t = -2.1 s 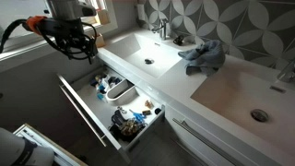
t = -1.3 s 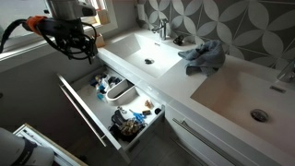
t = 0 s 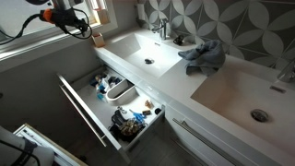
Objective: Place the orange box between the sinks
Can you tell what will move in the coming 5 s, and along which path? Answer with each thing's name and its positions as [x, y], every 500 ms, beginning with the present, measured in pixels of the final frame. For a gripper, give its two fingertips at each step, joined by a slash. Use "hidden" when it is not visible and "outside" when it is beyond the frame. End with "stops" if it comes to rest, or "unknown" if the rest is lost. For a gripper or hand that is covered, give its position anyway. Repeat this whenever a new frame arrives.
orange open-top box: [98, 40] [98, 40] [98, 40] [98, 40] [98, 40] [98, 40] [98, 40] [99, 40] [98, 39] [99, 36] [102, 34]
gripper: [84, 36]/[68, 34] [95, 35]/[82, 30] [95, 35]/[82, 30] [98, 42]/[88, 37] [97, 40]/[89, 34] [99, 41]/[94, 36] [100, 42]/[96, 38] [100, 41]/[97, 37] [99, 42]/[98, 40] [100, 32]/[99, 32] [105, 28]/[104, 28]

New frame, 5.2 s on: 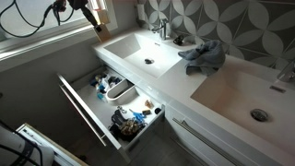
orange open-top box: [103, 33] [103, 35] [111, 36] [140, 36] [150, 47] [152, 48] [163, 56] [173, 64] [175, 65] [176, 67] [176, 68]
gripper: [100, 31]/[100, 31] [100, 33]/[100, 33] [109, 34]/[109, 33] [138, 36]/[139, 35] [147, 46]/[147, 46] [148, 48]/[148, 47] [160, 54]/[161, 53] [169, 62]/[169, 62] [170, 67]/[171, 66] [170, 64]/[174, 61] [160, 46]/[165, 38]

